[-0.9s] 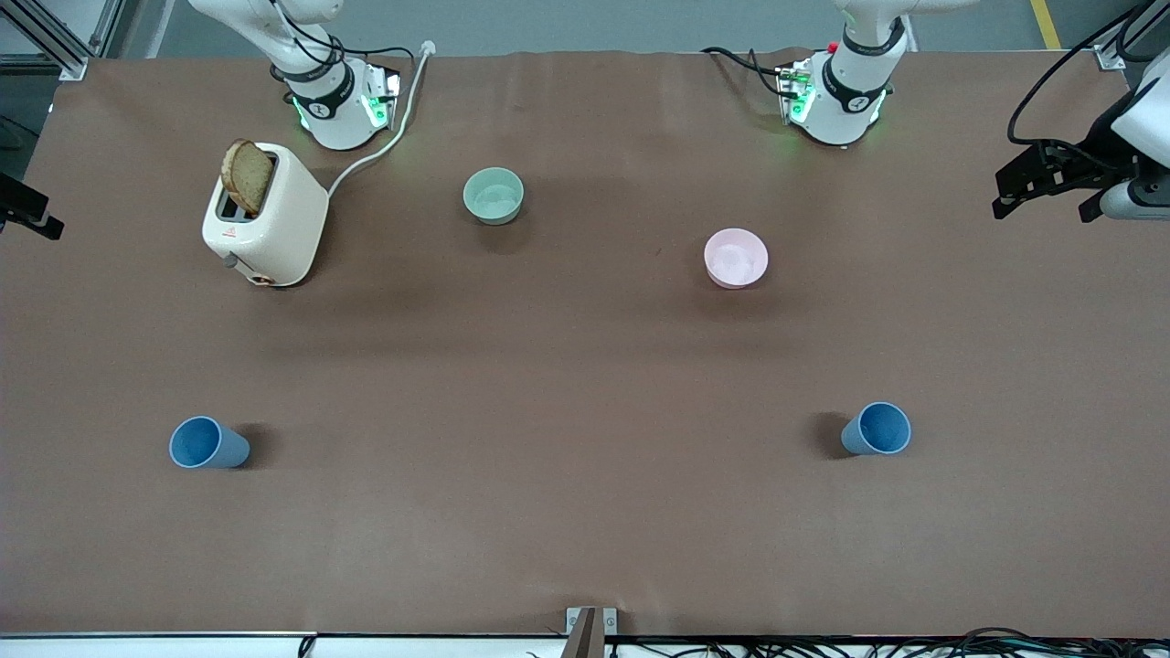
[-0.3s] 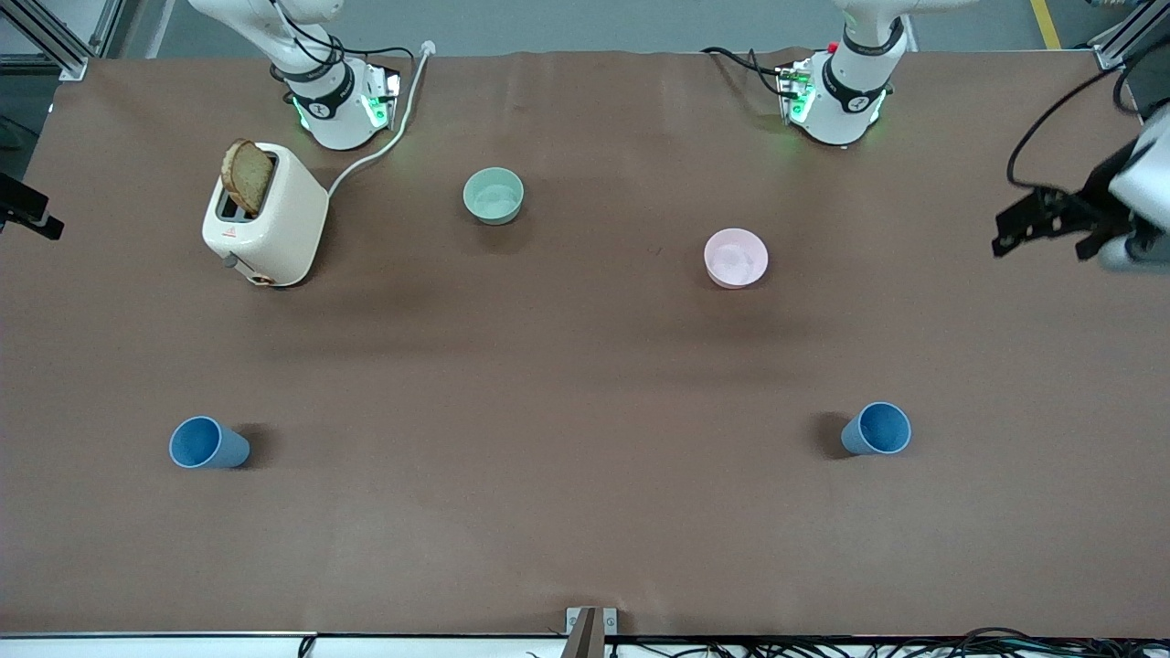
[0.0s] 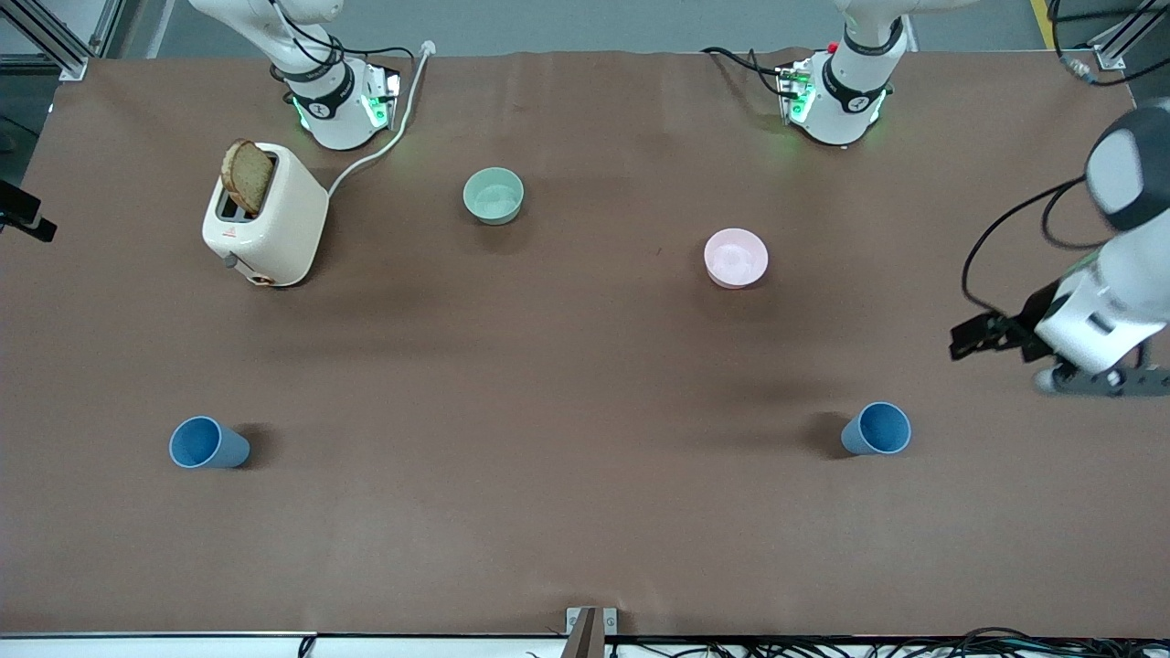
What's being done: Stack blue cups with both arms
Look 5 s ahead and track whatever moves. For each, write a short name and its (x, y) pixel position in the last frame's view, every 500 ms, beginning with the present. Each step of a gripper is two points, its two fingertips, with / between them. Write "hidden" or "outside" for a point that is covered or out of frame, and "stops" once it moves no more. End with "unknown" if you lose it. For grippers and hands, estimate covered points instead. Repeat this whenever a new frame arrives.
blue cup: (876, 430) (876, 430) (876, 430) (801, 408) (724, 386) (625, 356) (582, 338) stops
blue cup: (208, 442) (208, 442) (208, 442) (210, 442) (212, 442) (194, 444) (179, 408) (292, 354) (458, 322) (546, 321) (578, 325)
robot's left gripper: (954, 356)/(1020, 358) (903, 403)/(958, 404) (893, 424)/(920, 424) (893, 430)/(896, 430) (765, 393)/(768, 392) (634, 347)/(636, 346) (594, 333)/(600, 330) (592, 362)/(633, 344) (747, 377)/(803, 353) (911, 349)/(978, 333) (991, 262)/(1069, 256)
robot's right gripper: outside/(50, 236) (21, 333)/(84, 340) (80, 420)/(138, 417) (137, 447)/(185, 445) (176, 449)/(193, 449) (176, 446)/(178, 446) (128, 412)/(130, 413) (241, 352)/(244, 352) (441, 310)/(443, 310) (537, 316)/(540, 317) (552, 321)/(554, 322)

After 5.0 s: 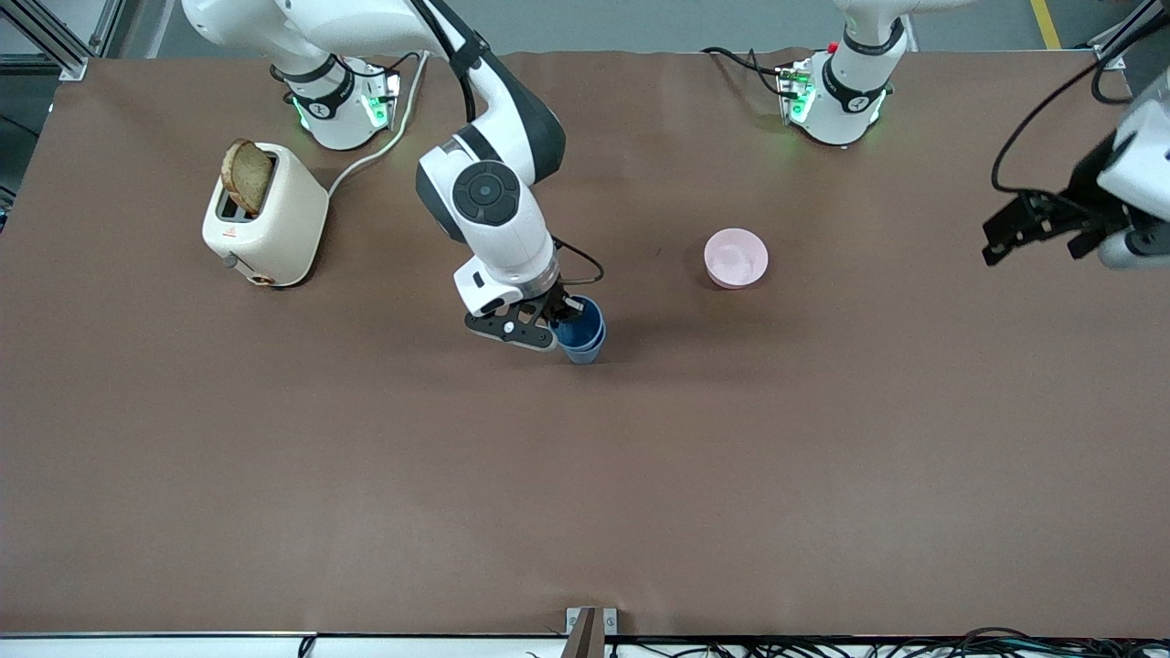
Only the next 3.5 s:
robot's left gripper: (990, 261)/(1069, 254) (966, 198)/(1045, 196) (983, 200)/(1063, 204) (980, 218)/(1060, 224) stops
robot's right gripper: (552, 321)/(555, 322) (551, 319)/(557, 320) (487, 334)/(531, 346) (244, 332)/(302, 351) (50, 275)/(111, 294) outside/(69, 208) outside/(58, 213) outside/(65, 216)

